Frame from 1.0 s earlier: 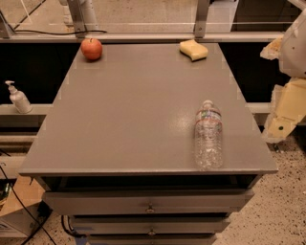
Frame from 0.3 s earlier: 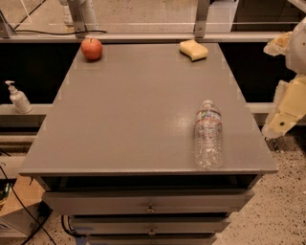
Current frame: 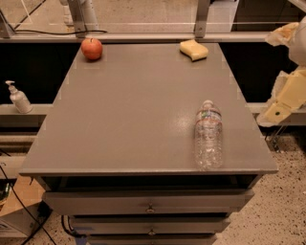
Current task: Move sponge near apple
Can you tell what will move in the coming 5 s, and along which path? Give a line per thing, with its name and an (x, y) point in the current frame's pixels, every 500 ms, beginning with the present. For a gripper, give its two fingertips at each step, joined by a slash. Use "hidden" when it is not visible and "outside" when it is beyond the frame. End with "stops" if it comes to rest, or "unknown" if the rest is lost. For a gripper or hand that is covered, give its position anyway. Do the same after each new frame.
robot gripper with yellow fingers: (260, 122)/(267, 39) (247, 104)/(262, 30) (241, 102)/(262, 33) (222, 89)/(251, 33) (207, 78)/(240, 33) (203, 75)/(236, 36) (199, 73)/(232, 38) (193, 66)/(227, 39) (188, 60)/(222, 40) (187, 60)/(218, 43) (186, 61)/(215, 45)

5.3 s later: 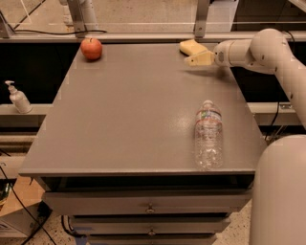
yellow sponge: (194, 50) (194, 50) (194, 50) (191, 50) (187, 43) (180, 37) (166, 38) (152, 38) (131, 41) (113, 48) (103, 53)
robot gripper with yellow fingers: (185, 61)/(212, 46) (184, 60)/(208, 46) (182, 58)/(204, 46) (185, 58)/(197, 48) (185, 51)/(194, 41) (181, 45)/(190, 34) (168, 46)/(177, 34) (155, 47)/(164, 34) (135, 50)/(144, 36) (117, 56)/(125, 42) (106, 61)/(114, 48)

